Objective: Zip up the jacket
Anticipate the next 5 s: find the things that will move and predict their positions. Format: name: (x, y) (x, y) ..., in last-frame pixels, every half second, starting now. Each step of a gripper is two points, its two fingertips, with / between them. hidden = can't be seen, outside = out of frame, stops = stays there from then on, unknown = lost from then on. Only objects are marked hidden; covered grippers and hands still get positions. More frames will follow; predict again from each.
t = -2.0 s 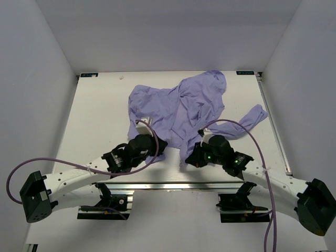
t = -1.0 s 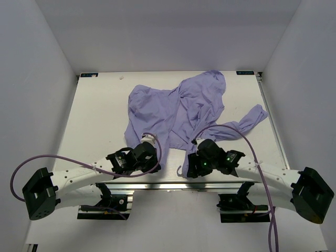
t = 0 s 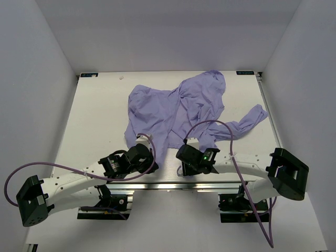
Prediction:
robot's left gripper: (157, 166)/(157, 166) (156, 166)/(156, 166) (159, 160)/(159, 160) (170, 135)/(170, 135) (169, 134)/(169, 134) (169, 133)/(169, 133) (169, 136)/(169, 136) stops
robot's right gripper: (184, 172)/(190, 171) (185, 174)/(186, 174) (179, 162)/(179, 162) (180, 147)/(180, 147) (181, 137)/(181, 137) (179, 140)/(179, 140) (179, 140)/(179, 140) (178, 140)/(178, 140) (178, 139)/(178, 139) (178, 140)/(178, 140) (177, 142)/(177, 142)

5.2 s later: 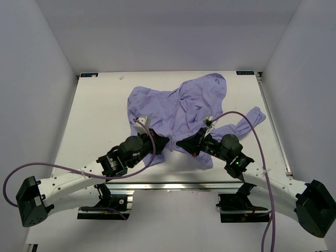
robot's left gripper: (168, 138)/(168, 138) (168, 138)/(168, 138) (168, 139)/(168, 139) (168, 138)/(168, 138) (168, 138)/(168, 138) (168, 139)/(168, 139) (168, 141)/(168, 141) (168, 140)/(168, 140) (166, 143)/(166, 143) stops

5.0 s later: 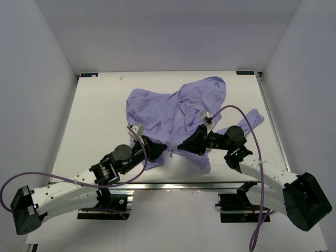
robot's left gripper: (166, 145)/(166, 145) (166, 143)/(166, 143) (167, 143)/(167, 143) (167, 143)/(167, 143) (168, 143)/(168, 143) (171, 150)/(171, 150) (170, 155)/(170, 155) (170, 157)/(170, 157) (170, 160)/(170, 160) (162, 164)/(172, 168) (155, 167)/(167, 168)
robot's right gripper: (177, 146)/(177, 146) (177, 145)/(177, 145) (177, 144)/(177, 144) (176, 143)/(176, 143) (178, 138)/(178, 138) (178, 138)/(178, 138) (176, 145)/(176, 145) (172, 155)/(172, 155) (172, 145)/(172, 145) (174, 144)/(174, 144) (177, 167)/(177, 167)

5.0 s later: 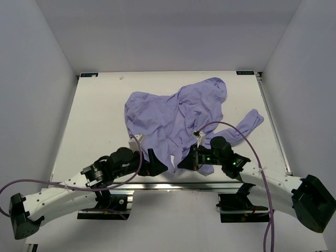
robot's left gripper: (155, 166)/(167, 168) (154, 175)/(168, 175) (156, 177)/(168, 177) (157, 178)/(167, 178) (157, 178)/(167, 178) (153, 173)/(166, 173) (154, 171)/(161, 168) (160, 170)/(164, 168) (161, 170)/(164, 169) (159, 171)/(164, 169) (163, 168)/(166, 167)
robot's right gripper: (178, 165)/(178, 165) (176, 179)/(178, 178) (174, 181)/(179, 179) (171, 178)/(175, 177) (170, 176)/(170, 176) (167, 169)/(167, 169) stops

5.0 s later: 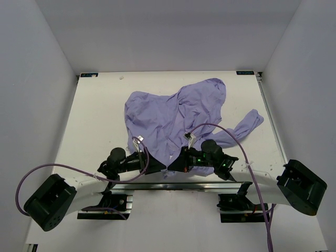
robot's left gripper: (162, 169)/(166, 167) (164, 168)/(165, 167) (162, 170)/(164, 170) (163, 169)/(164, 169) (162, 170)/(164, 170) (163, 169)/(163, 169) (161, 168)/(161, 168) (163, 171)/(163, 171) (163, 176)/(163, 176) (165, 171)/(165, 171) (167, 166)/(167, 166)
robot's right gripper: (167, 168)/(167, 168) (167, 166)/(167, 166) (166, 164)/(166, 164) (165, 166)/(165, 166) (166, 164)/(166, 164) (166, 164)/(166, 164) (163, 158)/(163, 158) (162, 157)/(162, 157) (167, 152)/(170, 152) (171, 169)/(177, 166) (169, 174)/(177, 170)

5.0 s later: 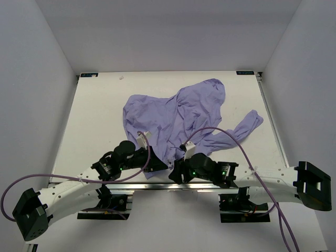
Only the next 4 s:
lavender zip-up jacket: (184, 127) (184, 127) (184, 127) (184, 127) (182, 132) (180, 135) (178, 138) (177, 139) (176, 140)
robot's left gripper: (167, 167)/(167, 167) (167, 167)/(167, 167) (166, 170)/(166, 170) (164, 171)/(164, 171) (159, 179)/(159, 179) (153, 190)/(153, 190) (153, 186)/(154, 185) (140, 162)/(157, 160) (116, 122)/(133, 114)
robot's right gripper: (169, 176)/(177, 172) (169, 167)/(169, 167) (170, 165)/(170, 165) (171, 163)/(171, 163) (174, 148)/(174, 148) (183, 102)/(183, 102) (187, 88)/(189, 88) (205, 76)/(221, 78) (223, 113)/(240, 117)

